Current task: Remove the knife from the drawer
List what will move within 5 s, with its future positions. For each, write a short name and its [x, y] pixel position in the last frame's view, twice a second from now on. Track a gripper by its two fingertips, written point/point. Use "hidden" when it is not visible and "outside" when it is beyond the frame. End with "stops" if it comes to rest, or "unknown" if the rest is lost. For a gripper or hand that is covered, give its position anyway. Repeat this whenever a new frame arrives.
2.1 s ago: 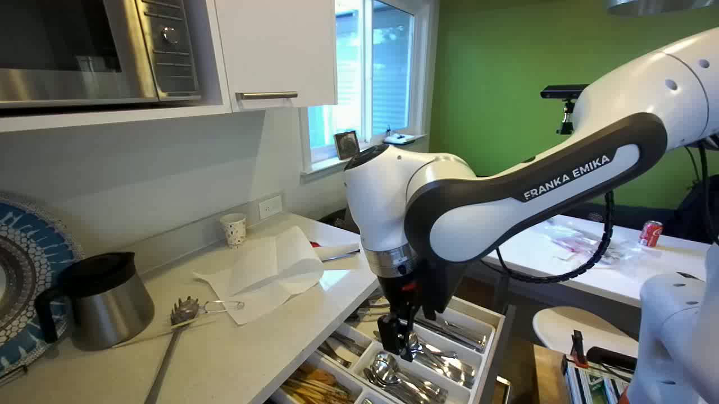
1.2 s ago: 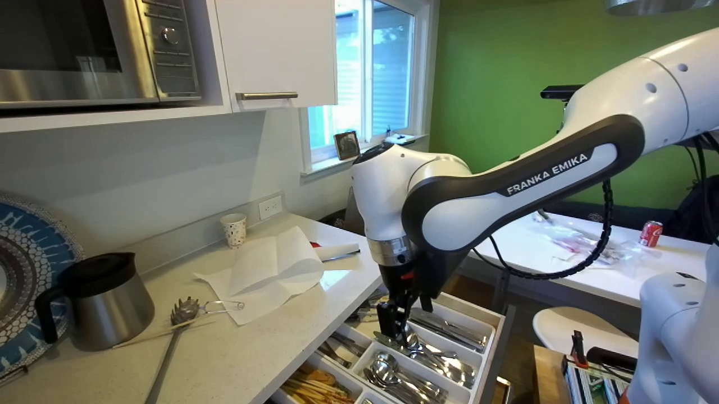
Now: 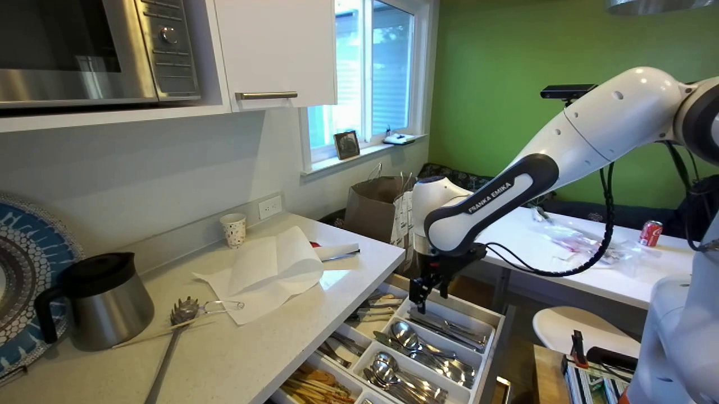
gripper: [443, 297]/[423, 312] [445, 305]/[426, 321] [446, 305]/[427, 321] [453, 307]/[438, 323] [454, 315]/[443, 328] [446, 321]/[438, 330] [444, 324]/[437, 331] [441, 327]/[438, 331] [439, 329]/[438, 330] [438, 323]/[437, 324] [441, 314]/[440, 314]

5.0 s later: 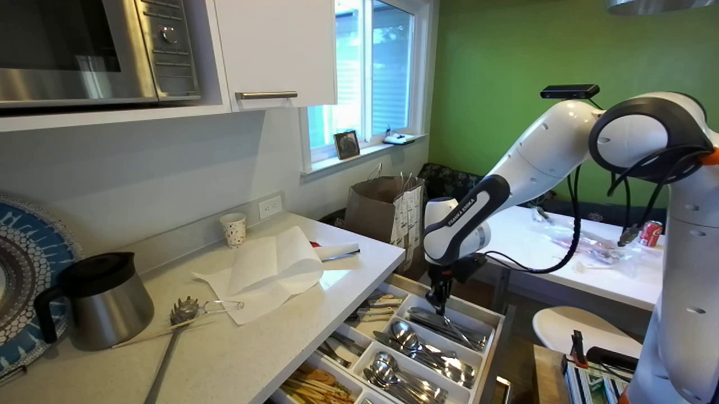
silver butter knife: [454, 328] [452, 319] [451, 310] [450, 303] [447, 296] [443, 292] [439, 288] [399, 274] [342, 255] [319, 247] [315, 249]
gripper: [441, 314]/[440, 314] [443, 302]/[443, 302] [447, 293]/[446, 293] [446, 287]/[446, 287] [442, 276]/[441, 277] [446, 270]/[445, 270] [439, 268]/[438, 268] [399, 249]/[398, 249] [349, 232]/[348, 231] [328, 228]/[327, 228] [326, 227]/[325, 227]

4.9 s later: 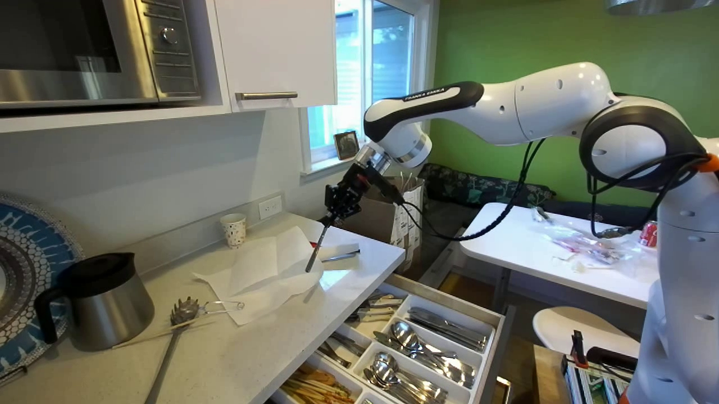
silver butter knife: [317, 247] [300, 263] [293, 267] [288, 270] [282, 274] stops
gripper: [326, 227]/[325, 226] [311, 243]/[310, 242] [291, 252]/[290, 251] [292, 258]/[291, 258] [292, 262]/[290, 262] [292, 264]/[289, 262] [293, 263]/[285, 257] [306, 253]/[284, 241] [321, 232]/[296, 227] [342, 228]/[319, 236] [362, 233]/[341, 245]

